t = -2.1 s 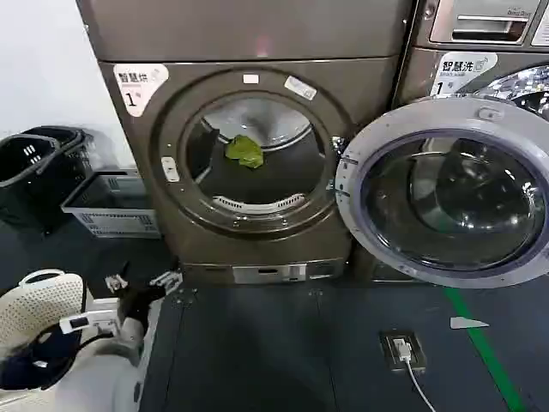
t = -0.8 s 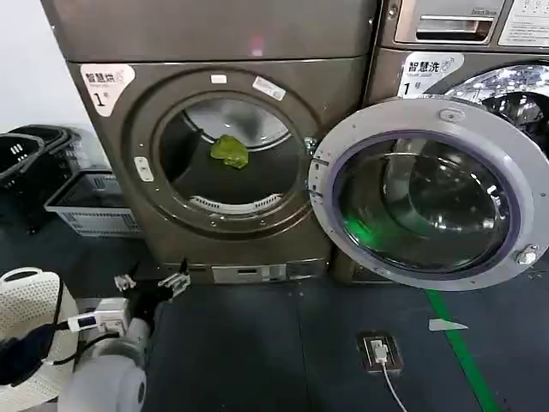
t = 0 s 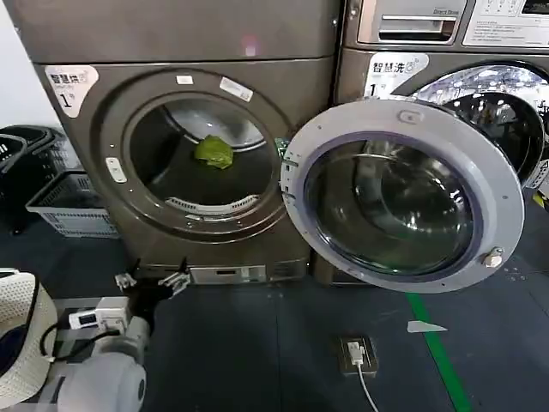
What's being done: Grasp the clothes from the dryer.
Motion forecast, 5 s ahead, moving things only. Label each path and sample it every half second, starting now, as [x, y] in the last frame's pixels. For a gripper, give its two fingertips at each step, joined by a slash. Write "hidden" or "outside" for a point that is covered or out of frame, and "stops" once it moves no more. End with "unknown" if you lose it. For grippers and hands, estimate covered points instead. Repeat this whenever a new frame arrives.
green cloth: [214, 152] [213, 158] [211, 165] [209, 173] [208, 181] [205, 191] [202, 201] hidden hidden hidden hidden
black robot gripper: [138, 260]/[185, 257] [140, 260]/[186, 259] [141, 260]/[187, 260] [142, 261]/[187, 261] [142, 261]/[188, 262] [142, 262]/[189, 263] [144, 264]/[191, 265] [146, 264]/[193, 266] [149, 264]/[196, 267] [155, 255]/[198, 259] [158, 237]/[195, 240]

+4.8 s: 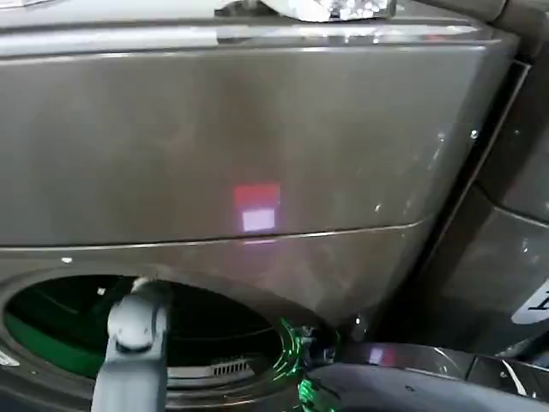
black robot gripper: [160, 243]/[200, 246] [154, 228]/[189, 230] [149, 217]/[180, 220] [145, 211]/[172, 213] [143, 210]/[166, 211] [148, 210]/[163, 212] [153, 211]/[160, 212] [160, 211]/[165, 212] [176, 219]/[181, 220] stops

